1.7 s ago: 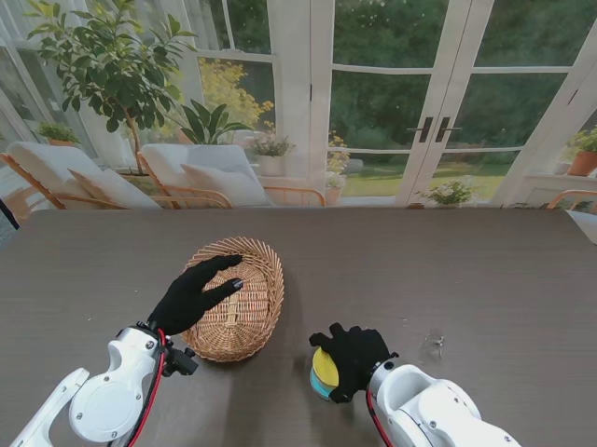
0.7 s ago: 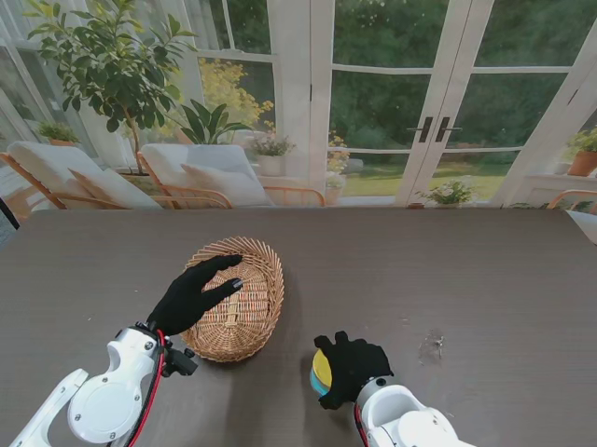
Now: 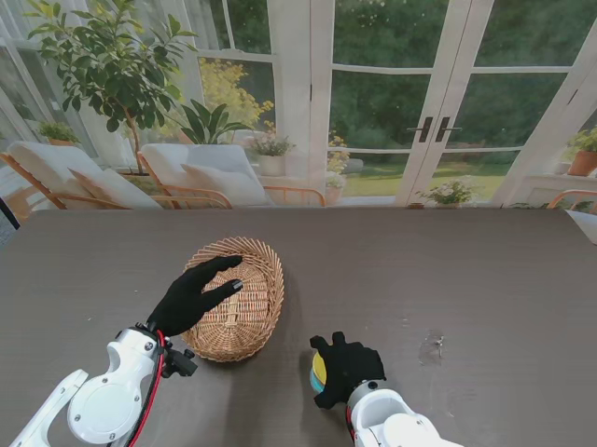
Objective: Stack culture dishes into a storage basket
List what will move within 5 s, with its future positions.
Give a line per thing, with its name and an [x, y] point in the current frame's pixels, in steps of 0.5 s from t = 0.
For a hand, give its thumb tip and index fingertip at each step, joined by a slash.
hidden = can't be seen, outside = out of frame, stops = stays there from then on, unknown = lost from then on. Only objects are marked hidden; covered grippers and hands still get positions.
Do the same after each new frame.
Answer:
right robot hand: [317, 401]/[312, 344] [319, 400]/[312, 345] [320, 399]/[311, 347] [320, 399]/[311, 348] [320, 401]/[310, 350] [320, 401]/[310, 352] [319, 402]/[309, 353] [318, 401]/[308, 353] [318, 401]/[308, 353] [321, 402]/[308, 356] [326, 406]/[311, 361]

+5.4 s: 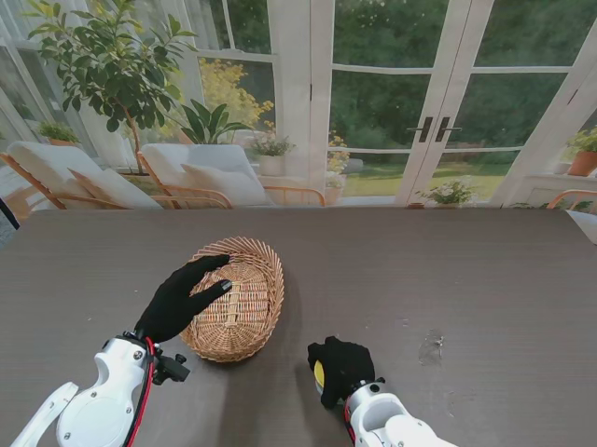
stack of yellow and teal culture dishes: [336, 377] [337, 379] [334, 377] [333, 376] [335, 378] [336, 381] [336, 382] [336, 382] [336, 386] [326, 370] [308, 345]
left robot hand: [230, 284]/[229, 258] [230, 284]/[229, 258] [230, 284]/[229, 258] [230, 284]/[229, 258] [227, 283]/[226, 257] [224, 284]/[223, 258] [223, 284]/[221, 257] [222, 284]/[220, 257] [220, 284]/[217, 257] [214, 282]/[211, 255] [208, 283]/[205, 258]
right robot hand: [326, 403]/[311, 359] [326, 405]/[310, 359] [324, 403]/[309, 359] [322, 401]/[309, 359] [323, 402]/[311, 361] [325, 406]/[312, 364] [325, 407]/[312, 365] [325, 407]/[312, 365] [324, 411]/[312, 368] [314, 393]/[301, 352] [296, 370]/[285, 329]

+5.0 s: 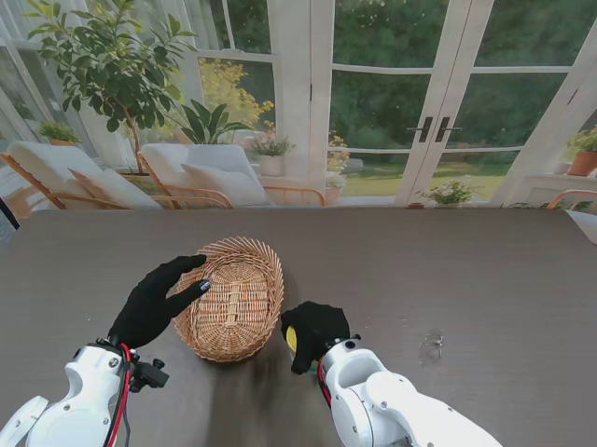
stack of yellow and teal culture dishes: [308, 345] [274, 336] [242, 326] [222, 318] [214, 304] [218, 301] [220, 300] [222, 302] stops
left robot hand: [208, 283]/[205, 258] [201, 291]/[197, 267] [194, 298]/[189, 276] [186, 295]/[177, 273] [177, 285]/[168, 264] [182, 280]/[174, 261] [182, 282]/[174, 263] [182, 284]/[173, 265] [183, 286]/[174, 267] stops
right robot hand: [296, 370]/[285, 329] [262, 360]/[251, 318] [229, 350]/[218, 307] [208, 342]/[200, 300] [200, 326]/[192, 286] [204, 322]/[197, 284] [206, 321]/[200, 283] stops

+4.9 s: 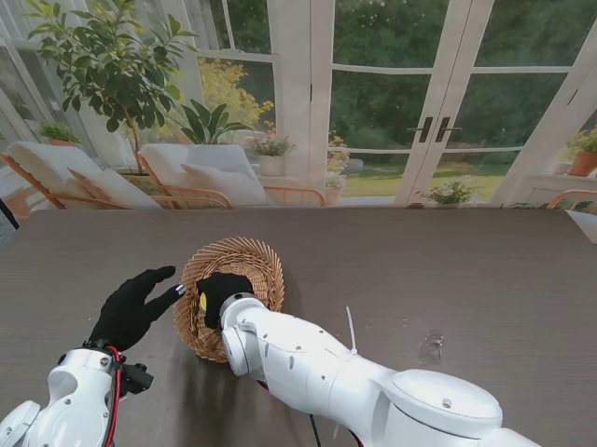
left robot hand: [184, 288]/[174, 270] [184, 289]/[175, 271] [184, 290]/[175, 271] [183, 290]/[175, 272] [185, 291]/[175, 272] [186, 291]/[176, 273] [186, 291]/[176, 272] [187, 290]/[177, 271] [188, 290]/[177, 270] [193, 285]/[184, 264] [208, 279]/[201, 254]
right robot hand: [209, 325]/[199, 288] [208, 324]/[199, 287] [207, 324]/[199, 286] [207, 323]/[199, 284] [207, 324]/[198, 282] [205, 324]/[197, 280] [201, 319]/[197, 277] [200, 308]/[199, 263] [198, 296]/[202, 249] [216, 274]/[224, 239] [265, 247]/[275, 225]

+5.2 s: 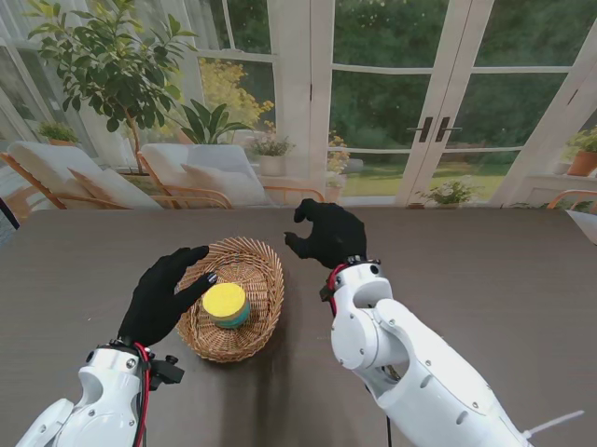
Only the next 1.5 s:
left robot hand: [215, 277]/[208, 250] [230, 277]/[224, 246] [240, 284]/[233, 249] [241, 287]/[233, 250]
right robot hand: [286, 237]/[297, 219] [339, 249]/[346, 222] [373, 279]/[377, 250] [392, 299]/[393, 270]

